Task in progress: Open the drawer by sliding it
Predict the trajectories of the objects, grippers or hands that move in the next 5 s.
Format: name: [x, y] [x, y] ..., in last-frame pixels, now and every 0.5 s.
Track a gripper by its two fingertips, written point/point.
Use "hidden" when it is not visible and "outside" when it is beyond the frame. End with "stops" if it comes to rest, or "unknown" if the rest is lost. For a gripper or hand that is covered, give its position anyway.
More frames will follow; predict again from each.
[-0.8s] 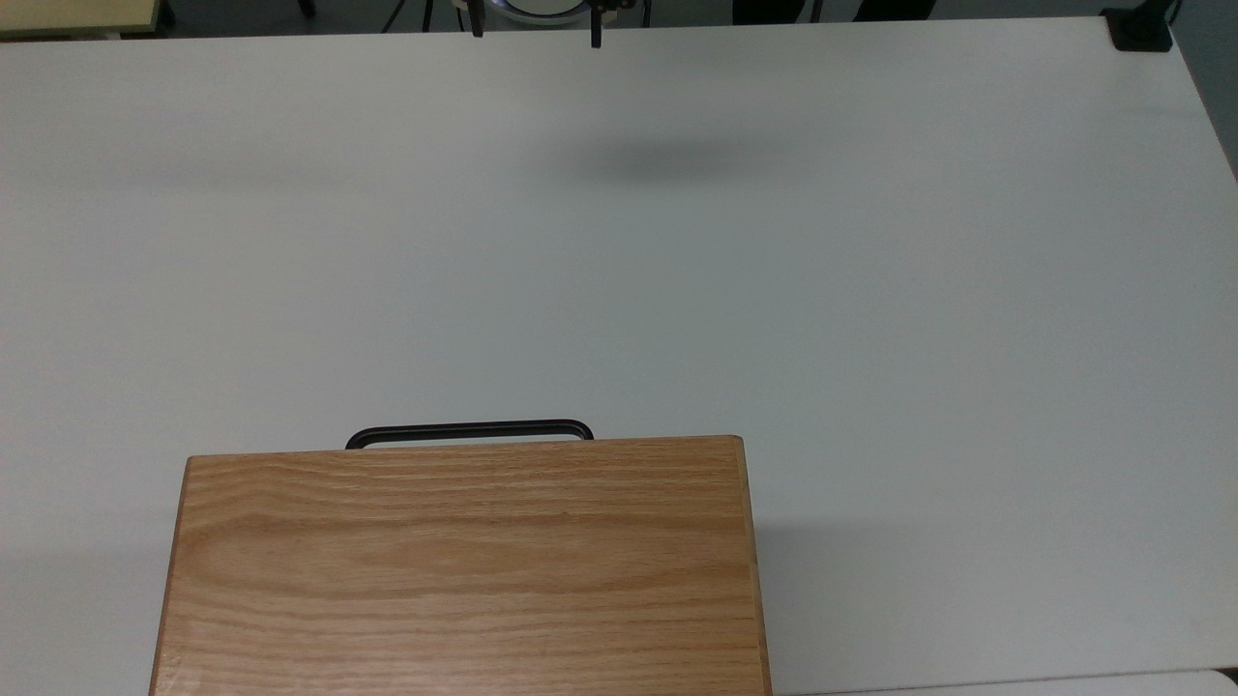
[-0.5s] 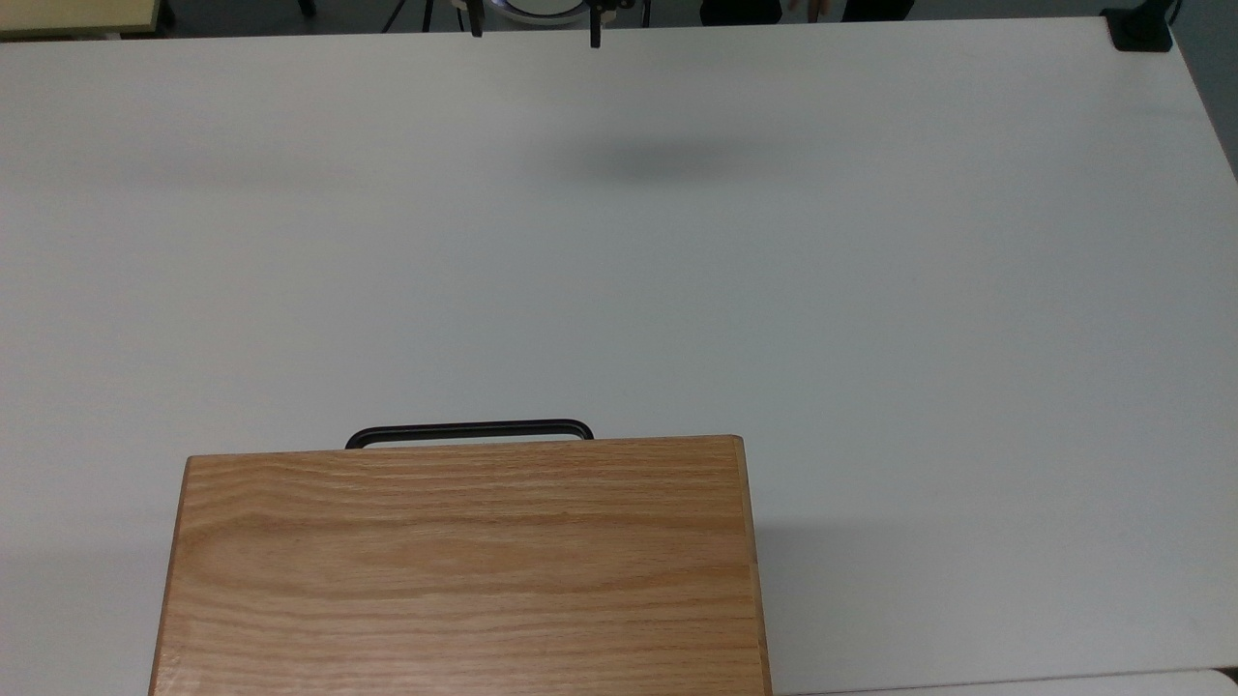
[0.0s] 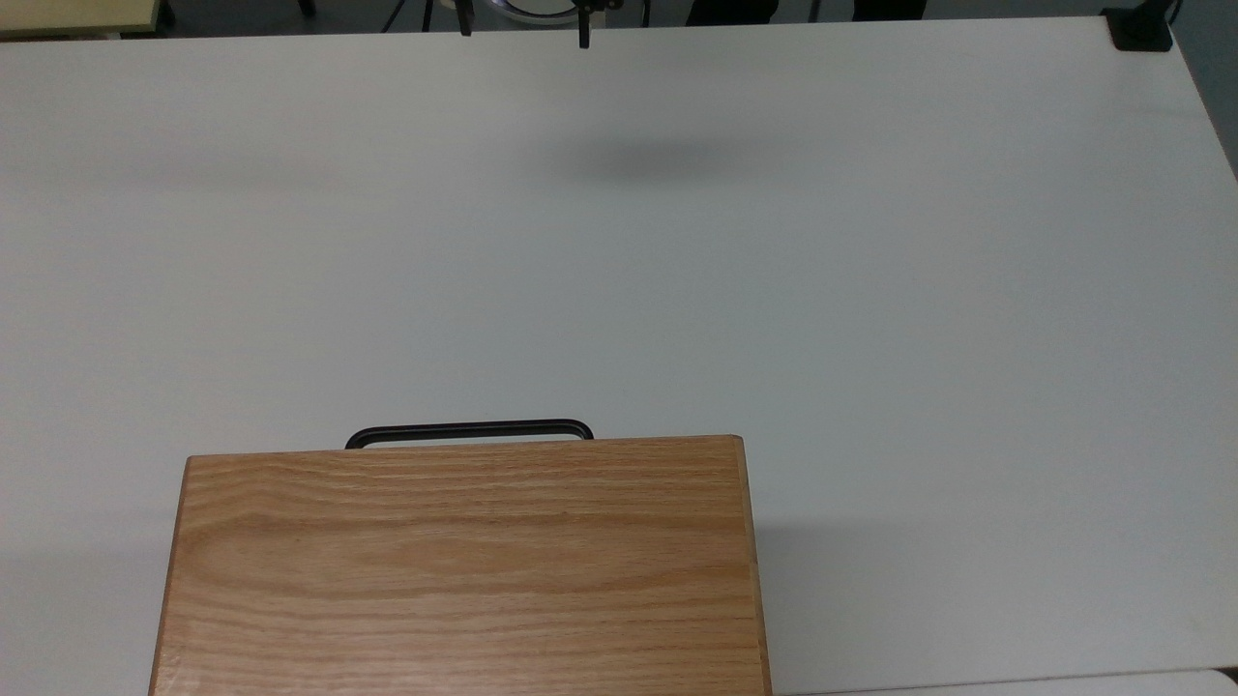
gripper: [470, 29]/[577, 40] [468, 18]/[573, 31] [425, 8]/[524, 41] [432, 40]/[487, 107] [456, 128]/[453, 195] [487, 268]/[478, 323] [477, 358]/[456, 400] [507, 376]/[487, 406] [495, 384]/[475, 406] [490, 401]/[473, 420] [473, 432]/[464, 443]

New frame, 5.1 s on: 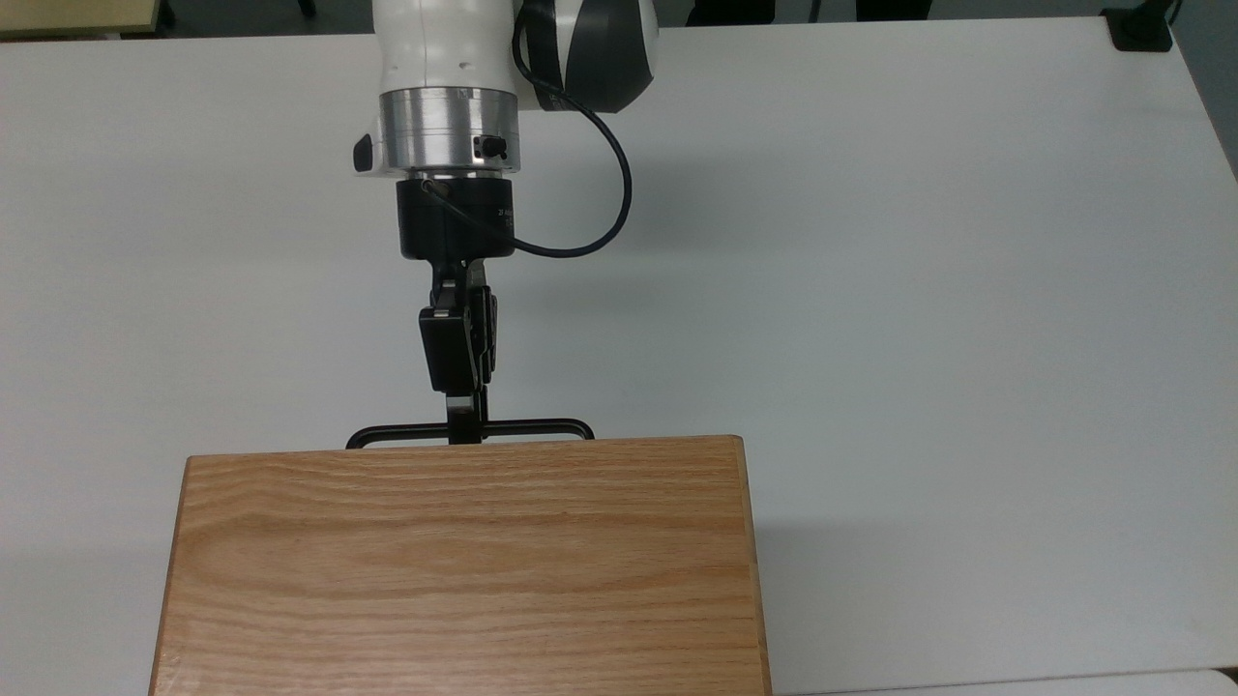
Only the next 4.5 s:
wooden drawer with black handle: [476, 576] [476, 576] [478, 517] [478, 435] [480, 402] stops
gripper: [472, 436]/[466, 443] [473, 438]/[470, 443] [476, 383]/[473, 387] [477, 301]/[475, 304] [478, 269]/[477, 271] [471, 248]/[459, 268] [457, 128]/[446, 171] [461, 38]/[521, 86] outside/[552, 21] outside

